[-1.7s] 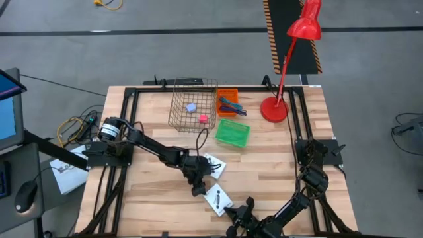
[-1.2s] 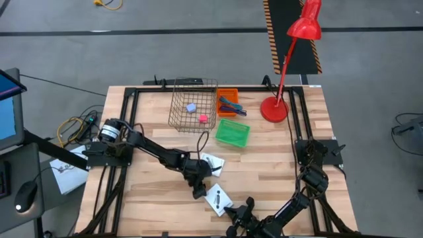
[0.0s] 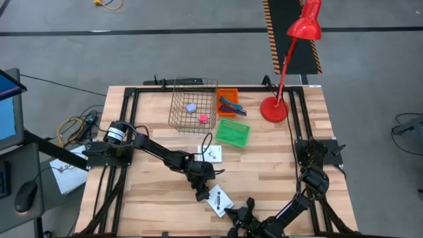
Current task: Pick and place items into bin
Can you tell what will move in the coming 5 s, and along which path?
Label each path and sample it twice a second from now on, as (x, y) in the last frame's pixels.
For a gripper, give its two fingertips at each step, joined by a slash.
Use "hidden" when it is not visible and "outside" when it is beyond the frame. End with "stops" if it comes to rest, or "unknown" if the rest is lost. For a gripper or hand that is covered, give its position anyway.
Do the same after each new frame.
white packet with pen picture: (219, 200) (220, 201) (221, 202) (230, 202) (248, 202) (265, 202) (271, 204) (272, 199) (271, 197) (257, 194) (239, 190)
robot's right gripper: (229, 210)/(229, 210) (230, 211)/(230, 211) (231, 212)/(231, 212) (246, 215)/(246, 215) (257, 201)/(257, 201) (272, 213)/(272, 213) (260, 212)/(260, 212) (262, 205)/(262, 205) (275, 207)/(275, 207) (255, 201)/(255, 201) (241, 197)/(241, 197)

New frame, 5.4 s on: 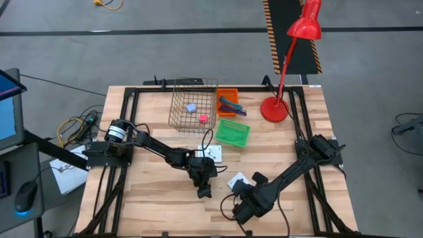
white packet with pen picture: (243, 186) (243, 186) (243, 186) (243, 186) (242, 186) (242, 186) (243, 187) (244, 185) (246, 177) stops
robot's right gripper: (245, 192)/(245, 192) (250, 200)/(250, 200) (251, 203)/(251, 203) (245, 215)/(245, 215) (247, 202)/(247, 197) (249, 202)/(247, 193) (246, 202)/(246, 201) (242, 204)/(242, 204) (245, 182)/(245, 182) (243, 179)/(243, 179) (240, 195)/(243, 185)

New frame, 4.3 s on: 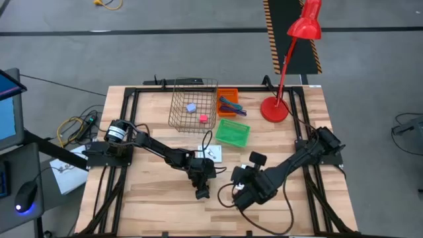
white packet with pen picture: (246, 177) (246, 177) (246, 177) (244, 182) (245, 181) (253, 171) (254, 160) (243, 145) (228, 134) (230, 136) (231, 137)
robot's left gripper: (208, 194)/(209, 198) (206, 196)/(207, 200) (206, 196)/(207, 200) (206, 196)/(207, 200) (206, 196)/(206, 200) (204, 197)/(204, 201) stops
robot's right gripper: (244, 172)/(244, 172) (238, 189)/(239, 183) (244, 195)/(247, 184) (249, 193)/(251, 185) (237, 201)/(237, 201) (251, 182)/(251, 182) (251, 171)/(251, 171) (242, 153)/(242, 153) (228, 145)/(228, 145) (227, 143)/(227, 143) (227, 143)/(229, 139)

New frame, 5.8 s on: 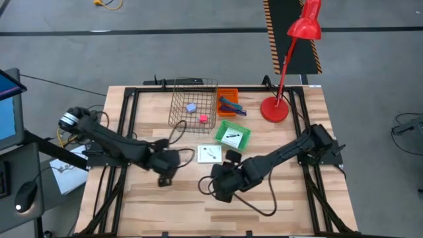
white packet with green marks: (210, 154) (210, 154) (209, 154) (209, 154) (207, 154) (202, 153) (205, 170) (209, 168) (217, 166) (222, 167) (225, 167)
robot's left gripper: (174, 162)/(175, 168) (161, 156)/(162, 162) (159, 154)/(161, 160) (159, 154)/(160, 160) (158, 154)/(160, 160) (158, 154)/(160, 160) (155, 155)/(157, 161) (154, 156)/(156, 162) (153, 155)/(154, 162) (154, 156)/(155, 162) (156, 155)/(157, 161)
robot's right gripper: (219, 177)/(220, 171) (214, 168)/(215, 162) (214, 168)/(213, 162) (218, 165)/(217, 159) (217, 166)/(215, 161) (212, 167)/(212, 167) (214, 183)/(214, 183) (215, 179)/(215, 179) (217, 166)/(217, 166) (218, 169)/(218, 169) (225, 182)/(225, 182)

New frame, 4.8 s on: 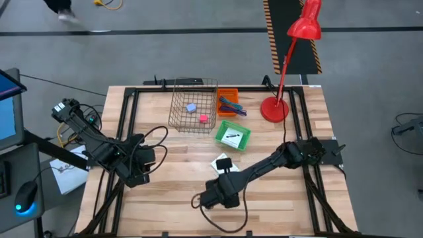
white packet with green marks: (225, 167) (225, 167) (225, 167) (225, 167) (225, 167) (225, 167) (221, 165) (217, 172) (211, 175) stops
robot's left gripper: (155, 156)/(156, 163) (158, 156)/(160, 162) (159, 153)/(162, 158) (160, 151)/(163, 157) (160, 151)/(163, 156) (160, 152)/(163, 157) (159, 154)/(162, 159) (157, 156)/(160, 161) (156, 158)/(158, 164) stops
robot's right gripper: (226, 178)/(226, 178) (228, 181)/(228, 181) (237, 178)/(237, 178) (235, 175)/(235, 175) (237, 177)/(234, 172) (235, 175)/(232, 169) (232, 175)/(232, 174) (221, 185)/(221, 185) (213, 182)/(213, 182) (210, 186)/(210, 181) (211, 188)/(211, 178)

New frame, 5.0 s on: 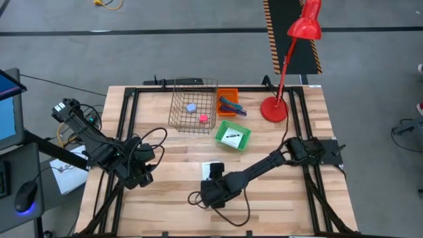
white packet with green marks: (211, 175) (213, 174) (216, 172) (219, 170) (223, 164) (224, 154) (223, 144) (227, 141) (231, 137) stops
robot's right gripper: (211, 188)/(211, 178) (214, 194)/(214, 192) (210, 208)/(210, 208) (215, 179)/(215, 179) (218, 176)/(218, 176) (218, 164)/(218, 164) (215, 154)/(215, 154) (218, 148)/(218, 148) (218, 144)/(218, 144) (218, 139)/(218, 139) (220, 139)/(220, 139)

